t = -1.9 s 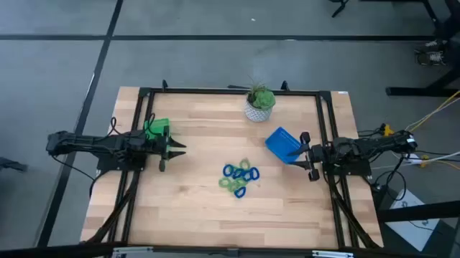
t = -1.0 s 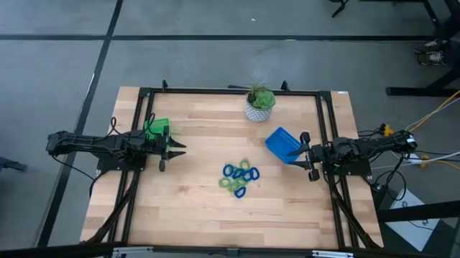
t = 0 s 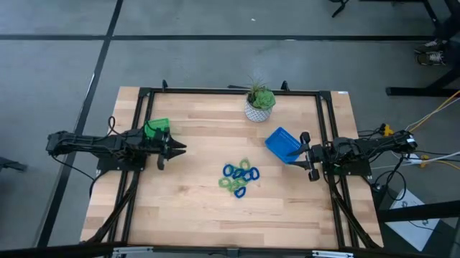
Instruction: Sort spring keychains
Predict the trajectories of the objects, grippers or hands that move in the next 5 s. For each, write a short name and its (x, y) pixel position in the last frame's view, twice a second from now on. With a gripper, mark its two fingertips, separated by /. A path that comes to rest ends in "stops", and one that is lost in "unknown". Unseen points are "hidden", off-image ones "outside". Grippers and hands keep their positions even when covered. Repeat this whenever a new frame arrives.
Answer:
robot's left gripper: (187, 148)/(186, 152) (188, 138)/(189, 144) (196, 137)/(197, 145) (206, 143)/(206, 153) (217, 152)/(216, 162) (229, 161)/(227, 169) (229, 163)/(228, 171) (229, 165)/(227, 173) (228, 160)/(228, 167) (231, 164)/(230, 169) (235, 162)/(235, 162)

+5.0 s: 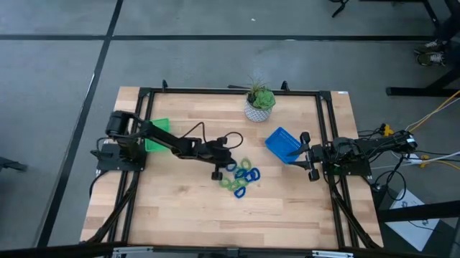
blue spring keychain: (231, 166) (233, 165) (231, 176) (231, 176) (233, 167) (233, 161) (230, 156) (230, 158) (231, 160) stops
robot's left gripper: (235, 162)/(235, 162) (236, 160)/(236, 161) (235, 171)/(235, 172) (235, 170)/(235, 171) (237, 162)/(237, 163) (235, 155)/(235, 156) (230, 150)/(231, 151) (230, 154)/(230, 154) (230, 154)/(230, 155) (231, 156)/(232, 158) (230, 156)/(232, 162)
robot's right gripper: (288, 163)/(287, 157) (288, 163)/(287, 157) (288, 163)/(287, 157) (290, 152)/(289, 146) (283, 154)/(282, 150) (261, 165)/(261, 159) (238, 168)/(240, 162) (233, 160)/(235, 155) (233, 160)/(234, 156) (234, 158)/(234, 158) (236, 158)/(236, 158)

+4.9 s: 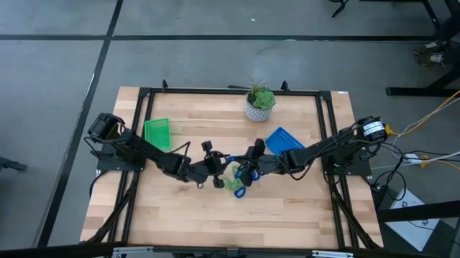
blue spring keychain: (231, 158) (246, 154) (260, 147) (270, 137) (276, 133) hidden hidden hidden hidden hidden hidden
robot's left gripper: (230, 156)/(232, 161) (227, 155)/(231, 165) (232, 165)/(233, 175) (231, 170)/(232, 180) (230, 170)/(231, 180) (230, 170)/(231, 179) (231, 169)/(232, 178) (231, 172)/(231, 181) (221, 180)/(219, 189) (222, 179)/(220, 188) (224, 182)/(222, 190)
robot's right gripper: (235, 158)/(235, 158) (248, 154)/(248, 154) (265, 147)/(265, 146) (272, 137)/(272, 137) (282, 136)/(282, 136) (293, 140)/(293, 139) (296, 141)/(300, 139) (281, 146)/(290, 140) (265, 163)/(271, 154) (263, 169)/(269, 160) (261, 168)/(267, 159)

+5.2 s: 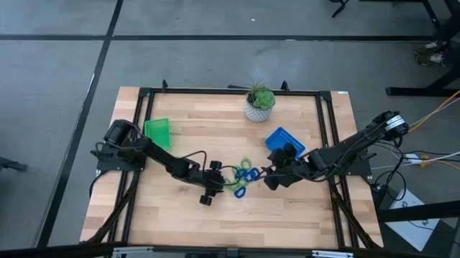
green spring keychain: (224, 183) (225, 183) (219, 175) (209, 161) (203, 152) (195, 144) (184, 135) (176, 128) (169, 127) hidden hidden
robot's left gripper: (225, 183)/(223, 191) (224, 187)/(224, 189) (218, 179)/(218, 179) (210, 163)/(210, 164) (206, 154)/(206, 155) (200, 153)/(200, 154) (186, 137)/(186, 137) (179, 130)/(180, 131) (170, 128)/(171, 129) (170, 129)/(170, 130) (161, 125)/(161, 126)
robot's right gripper: (261, 168)/(267, 159) (261, 168)/(266, 159) (260, 168)/(266, 158) (260, 165)/(266, 156) (265, 179)/(268, 169) (270, 177)/(273, 166) (285, 180)/(281, 168) (295, 183)/(289, 172) (300, 185)/(294, 173) (301, 182)/(295, 170) (299, 179)/(294, 167)

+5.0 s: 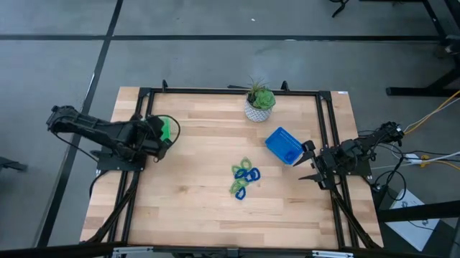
robot's left gripper: (161, 125)/(161, 126) (155, 127)/(155, 127) (153, 127)/(156, 129) (154, 125)/(159, 129) (174, 126)/(179, 131) (204, 136)/(207, 143) (221, 150)/(223, 156) (233, 163)/(234, 169) (239, 170)/(240, 176) (235, 168)/(235, 174) (237, 166)/(236, 173)

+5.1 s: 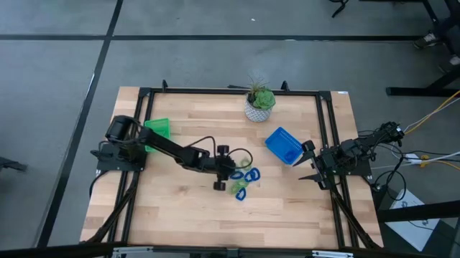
green spring keychain: (235, 168) (235, 168) (235, 168) (235, 168) (234, 168) (230, 166) (226, 160) (222, 155) (209, 149) (189, 141) (174, 129)
robot's left gripper: (234, 166)/(233, 172) (230, 162)/(228, 167) (234, 166)/(230, 172) (234, 168)/(231, 173) (232, 169)/(229, 174) (227, 171)/(227, 171) (226, 155)/(226, 155) (223, 150)/(223, 150) (211, 152)/(211, 152) (188, 140)/(188, 140) (173, 130)/(173, 130)

